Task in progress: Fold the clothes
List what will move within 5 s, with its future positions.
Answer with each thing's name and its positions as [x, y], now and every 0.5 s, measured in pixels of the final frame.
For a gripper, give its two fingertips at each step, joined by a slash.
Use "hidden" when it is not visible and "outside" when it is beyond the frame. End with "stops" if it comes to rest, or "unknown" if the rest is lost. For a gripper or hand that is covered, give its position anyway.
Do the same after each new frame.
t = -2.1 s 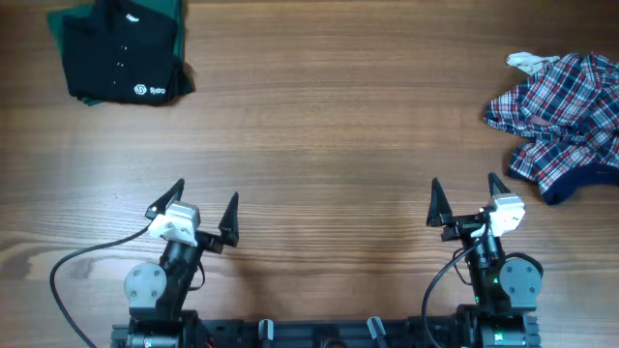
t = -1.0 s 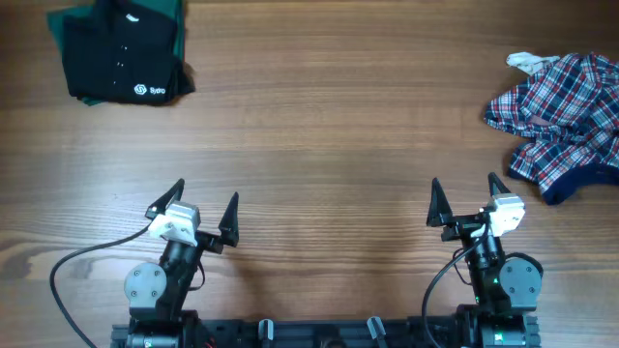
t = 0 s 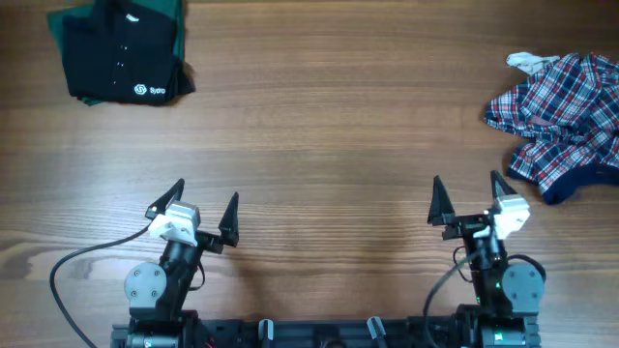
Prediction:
plaid dress with navy trim: [566, 124] [566, 124] [566, 124] [566, 124] [566, 124] [566, 123] [566, 115] [525, 96] [448, 96] [403, 110] [356, 116]
robot's right gripper: [439, 177]/[490, 171] [448, 179]/[498, 157] [518, 55]/[575, 72] [560, 75]/[603, 101] [559, 113]/[595, 141] [570, 124]/[572, 125] [610, 58]/[611, 58] [538, 1]/[539, 1] outside [369, 16]/[369, 16] [262, 54]/[262, 54]

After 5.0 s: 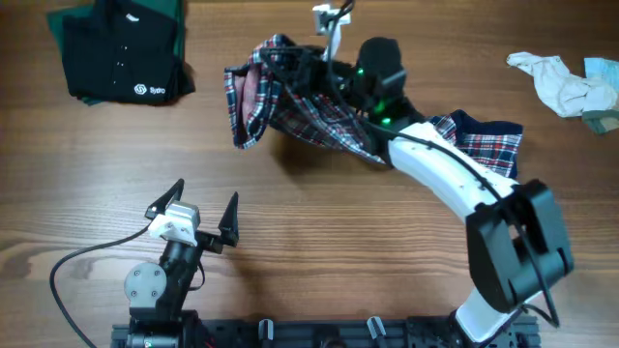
plaid dress with navy trim: [356, 116] [336, 131] [330, 148] [327, 158] stops
robot's left gripper: [182, 181]/[233, 193] [182, 181]/[233, 193] [182, 181]/[233, 193] [182, 181]/[233, 193] [195, 184]/[240, 195] [201, 203]/[235, 190] [207, 213]/[232, 191] [193, 212]/[217, 186] [196, 207]/[220, 183] [204, 202]/[227, 180] [199, 200]/[218, 174]
robot's right gripper: [262, 54]/[262, 54] [217, 82]/[219, 81] [200, 81]/[219, 67] [334, 43]/[380, 48] [450, 55]/[492, 80] [451, 59]/[493, 85] [451, 58]/[493, 84] [451, 59]/[493, 84] [451, 59]/[493, 84] [445, 65]/[486, 89] [445, 66]/[486, 91]

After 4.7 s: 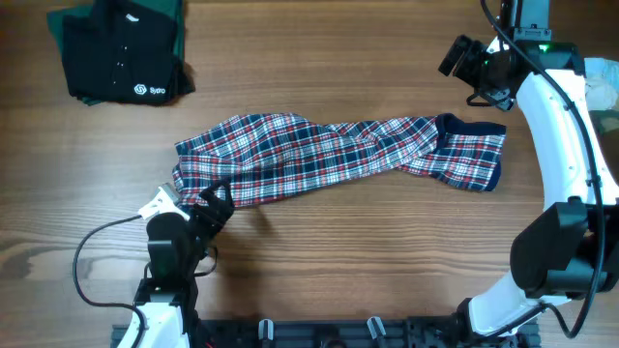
robot's left gripper: [202, 206]/[225, 183] [198, 200]/[215, 174] [202, 191]/[209, 179] [201, 199]/[213, 178] [205, 192]/[206, 189] [205, 189]/[205, 189] [205, 189]/[205, 189] [205, 189]/[205, 189] [205, 189]/[205, 189] [205, 189]/[205, 189] [208, 164]/[208, 164]
robot's right gripper: [445, 64]/[486, 89] [445, 67]/[486, 91] [445, 69]/[485, 93] [444, 70]/[485, 95] [444, 70]/[485, 95] [445, 98]/[483, 128] [415, 122]/[447, 152] [415, 114]/[439, 133] [413, 124]/[435, 144] [424, 130]/[425, 131] [437, 102]/[438, 103]

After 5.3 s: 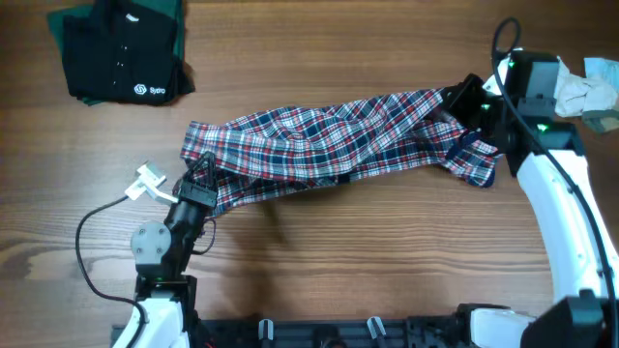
plaid dress with navy trim: [334, 147] [343, 144] [355, 141] [362, 139] [357, 151] [356, 151] [368, 125] [370, 124] stops
robot's left gripper: [208, 154]/[208, 154] [201, 133]/[201, 133] [195, 96]/[195, 96] [161, 104]/[161, 104] [124, 147]/[124, 147] [165, 68]/[166, 67] [200, 58]/[208, 54] [221, 107]/[230, 103] [256, 144]/[256, 144] [255, 166]/[255, 166] [259, 159]/[259, 159]
robot's right gripper: [445, 93]/[445, 93] [465, 75]/[465, 76] [529, 52]/[530, 52] [563, 58]/[564, 58] [607, 97]/[608, 98] [535, 38]/[536, 39] [470, 28]/[493, 46] [471, 40]/[515, 63] [457, 124]/[457, 124] [461, 135]/[461, 135] [465, 143]/[465, 143]

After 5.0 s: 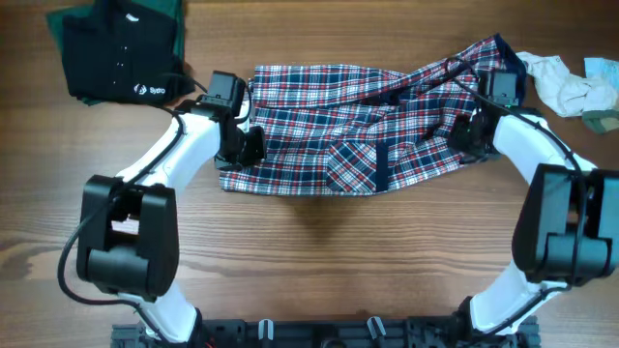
plaid dress with navy trim: [373, 124] [375, 127] [374, 137] [378, 143] [392, 151] [401, 155] [399, 152] [399, 152] [399, 152] [390, 148] [352, 132]
robot's left gripper: [259, 160]/[259, 160] [258, 180]/[259, 180] [254, 206]/[254, 206] [247, 217]/[247, 217] [247, 160]/[252, 159] [251, 122]/[269, 121] [289, 125]/[308, 124] [282, 129]/[300, 125] [287, 122]/[300, 119] [285, 95]/[285, 95] [222, 50]/[224, 49]
robot's right gripper: [465, 144]/[465, 144] [469, 160]/[469, 160] [471, 189]/[471, 189] [488, 201]/[489, 201] [511, 206]/[511, 206] [513, 176]/[541, 210] [530, 119]/[559, 161] [519, 121]/[551, 160] [518, 123]/[550, 163] [517, 125]/[549, 164] [488, 120]/[522, 154]

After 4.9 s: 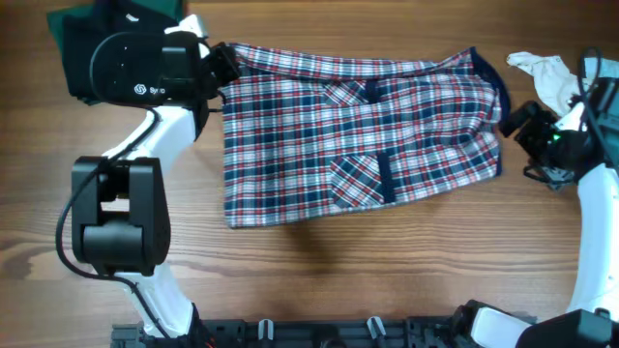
plaid dress with navy trim: [354, 131] [345, 133] [345, 133] [346, 138] [347, 143] [347, 149] [348, 157] [348, 165] stops
robot's left gripper: [232, 51]/[233, 50] [182, 56]/[203, 44] [246, 136]/[262, 127] [267, 166]/[267, 166] [265, 196]/[265, 196] [263, 220]/[263, 220] [250, 238]/[250, 238] [235, 229]/[235, 229] [238, 211]/[238, 211] [239, 192]/[243, 191] [239, 192]/[243, 191]
robot's right gripper: [501, 123]/[534, 159] [461, 114]/[500, 143] [448, 125]/[477, 139] [445, 151]/[445, 151] [457, 156]/[457, 156] [459, 189]/[459, 189] [460, 218]/[460, 218] [479, 212]/[479, 212] [448, 181]/[448, 181] [450, 225]/[450, 225] [460, 226]/[460, 226]

